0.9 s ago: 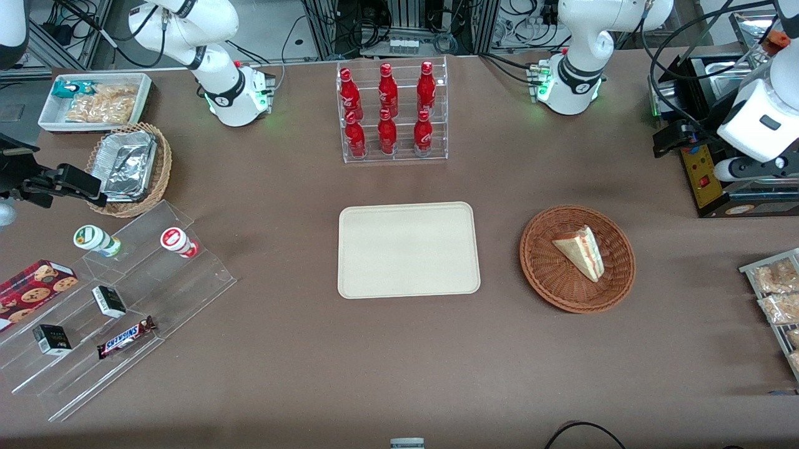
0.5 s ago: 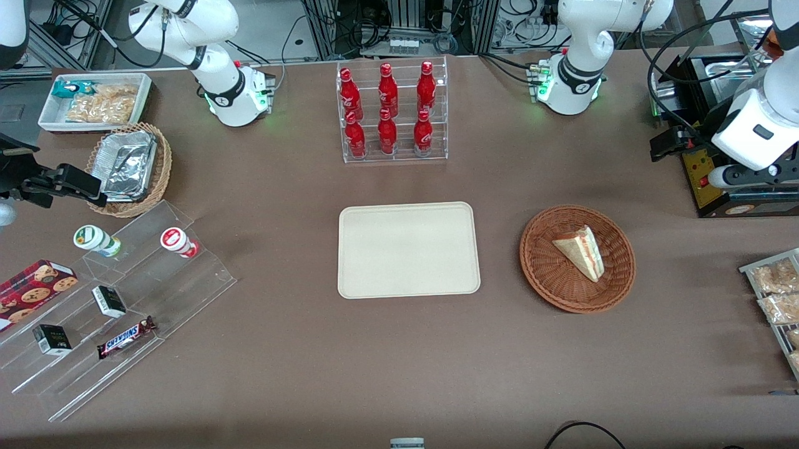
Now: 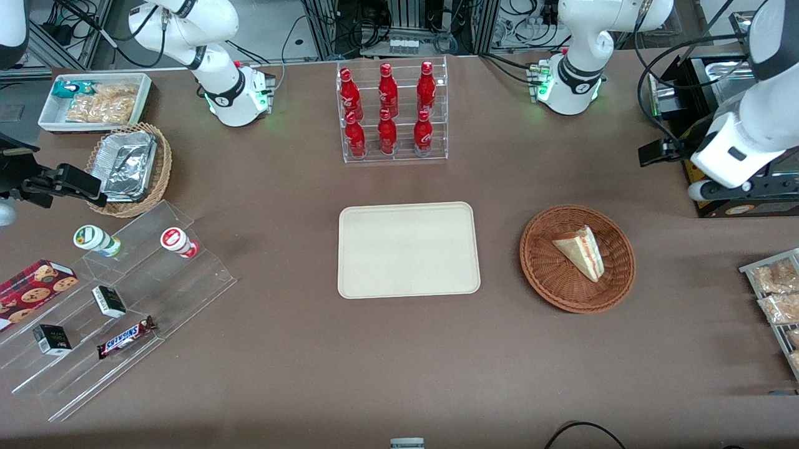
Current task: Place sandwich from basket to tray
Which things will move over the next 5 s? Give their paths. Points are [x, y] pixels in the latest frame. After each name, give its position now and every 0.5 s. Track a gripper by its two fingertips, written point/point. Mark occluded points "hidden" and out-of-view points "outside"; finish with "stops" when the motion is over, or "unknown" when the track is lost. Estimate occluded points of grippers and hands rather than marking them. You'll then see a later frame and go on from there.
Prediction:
triangular sandwich: [582, 252] [582, 252] [582, 252] [582, 252] [582, 252] [581, 252] [579, 252] [563, 252] [502, 252] [440, 251] [425, 248]
gripper: [643, 162]/[692, 157] [611, 197]/[654, 194] [588, 221]/[625, 215] [580, 241]/[606, 220] [579, 247]/[597, 222] [574, 250]/[590, 227] [578, 238]/[585, 231] [567, 236]/[572, 235] [500, 235]/[505, 233] [437, 234]/[442, 233] [409, 224]/[413, 222]

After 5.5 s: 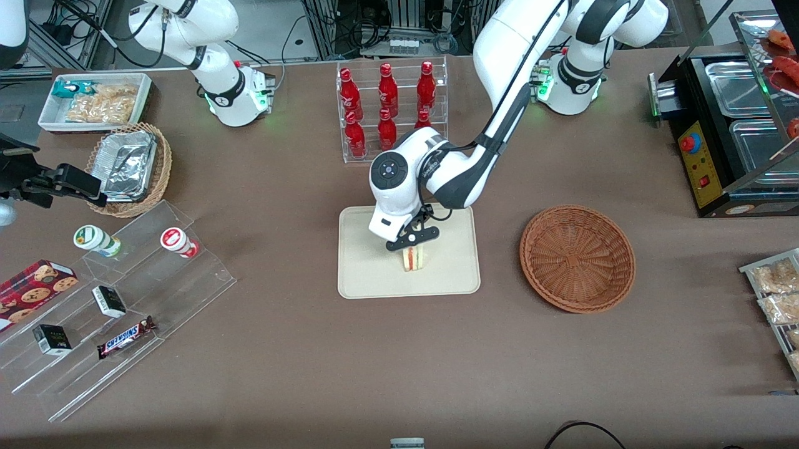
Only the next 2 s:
gripper: [406, 230]/[414, 227] [395, 234]/[426, 224] [444, 234]/[479, 218] [529, 218]/[570, 206] [602, 189]/[647, 185]

